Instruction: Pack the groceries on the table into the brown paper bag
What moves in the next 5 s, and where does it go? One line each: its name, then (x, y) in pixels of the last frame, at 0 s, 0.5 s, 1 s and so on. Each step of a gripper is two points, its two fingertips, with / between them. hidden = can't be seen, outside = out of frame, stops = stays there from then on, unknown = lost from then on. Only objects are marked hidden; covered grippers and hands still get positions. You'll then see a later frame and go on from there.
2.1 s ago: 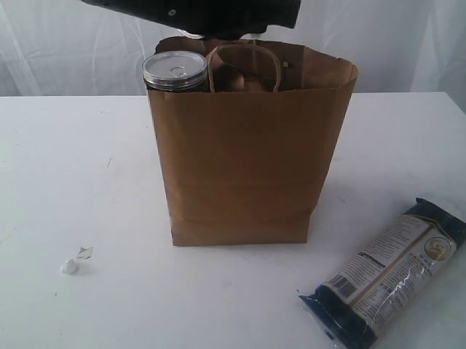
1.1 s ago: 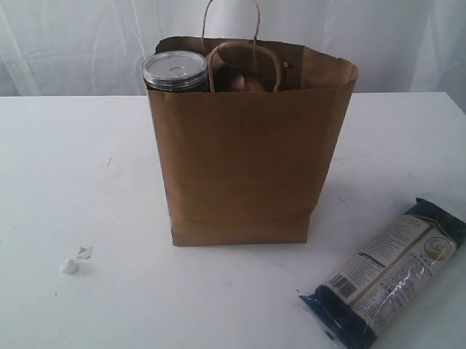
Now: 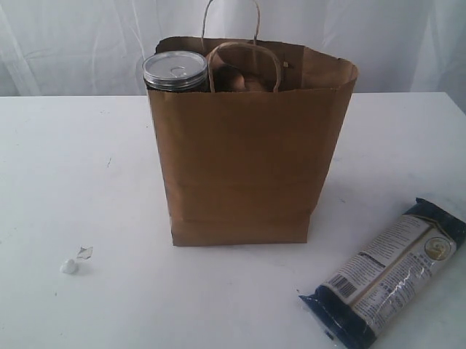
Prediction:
left gripper: outside outside (9, 278)/(0, 285) (33, 291)/(8, 294) (80, 281)/(51, 281) (85, 295)/(55, 294) (73, 309)/(41, 304) (63, 282)/(9, 278) (72, 267)/(24, 264) (75, 266)/(28, 262) (76, 272)/(31, 267)

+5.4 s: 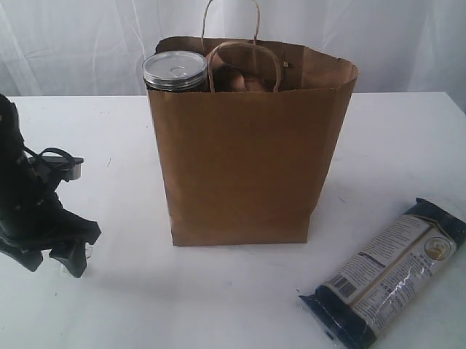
left gripper: (77, 277)/(33, 271) (77, 279)/(38, 273) (77, 281)/(42, 275) (67, 274)/(48, 270) outside outside outside outside outside (290, 76)/(281, 74) outside

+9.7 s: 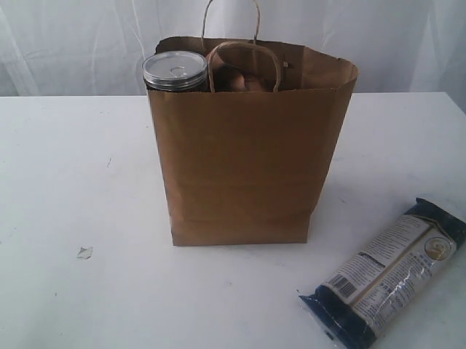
blue and white spaghetti packet: (390, 271) (390, 271) (390, 271) (390, 271) (390, 271) (390, 271) (390, 271) (390, 271) (389, 271) (392, 266) (409, 236)
right gripper: outside outside outside outside outside (400, 228)/(451, 240) (437, 204)/(463, 220) (424, 206)/(454, 222) (402, 213)/(440, 228) (411, 204)/(434, 212) (425, 154)/(441, 160)

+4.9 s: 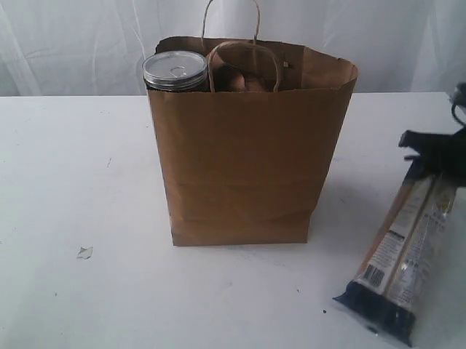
blue and white spaghetti packet: (406, 249) (419, 184) (421, 97) (377, 23) (320, 27) (313, 35) (303, 55) (285, 91) (268, 127) (262, 147) (261, 148)
right gripper: (422, 169)/(438, 174) (435, 95)/(451, 100) (443, 51)/(459, 55) outside outside outside outside outside (244, 49)/(249, 58) (254, 84)/(260, 95) (257, 81)/(257, 101)

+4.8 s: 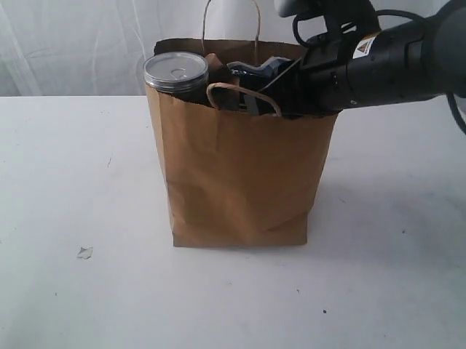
right gripper: (253, 87)/(259, 100) (264, 73)/(255, 103) (270, 44)/(281, 75) (275, 22)/(302, 52) outside outside outside outside (442, 272)/(434, 287) (440, 277)/(432, 292) (441, 277)/(432, 292)

